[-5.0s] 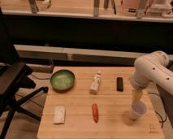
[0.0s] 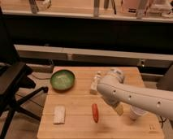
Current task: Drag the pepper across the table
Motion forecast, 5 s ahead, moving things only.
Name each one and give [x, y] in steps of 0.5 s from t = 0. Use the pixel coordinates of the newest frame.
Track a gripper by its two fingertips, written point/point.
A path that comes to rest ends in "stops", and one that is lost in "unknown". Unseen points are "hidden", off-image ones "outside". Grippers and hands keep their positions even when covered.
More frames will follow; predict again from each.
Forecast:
robot's right gripper: [120, 114]/[104, 99] [117, 116]/[100, 101] [115, 117]/[98, 103] [112, 119]/[95, 106] [110, 120]/[93, 108] [110, 122]/[92, 111] [111, 124]/[92, 115] [111, 125]/[92, 117] [111, 126]/[92, 118] [111, 127]/[92, 120] [111, 128]/[92, 122]

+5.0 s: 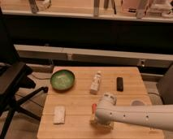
robot's right gripper: [111, 128]/[92, 122] [107, 128]/[97, 125] [103, 125]/[102, 125] [104, 123]/[103, 122] [106, 119]/[105, 119] [109, 117]/[108, 117] [112, 118]/[106, 116] [114, 119]/[106, 116] [111, 118]/[109, 117] stops

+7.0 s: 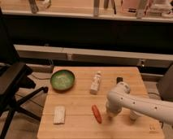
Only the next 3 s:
robot's right gripper: [117, 118]/[104, 113] [114, 110]/[94, 108] [106, 106]/[87, 109] [109, 111]/[90, 114] [109, 113]/[91, 117] [108, 114]/[91, 119] [110, 115]/[92, 120]

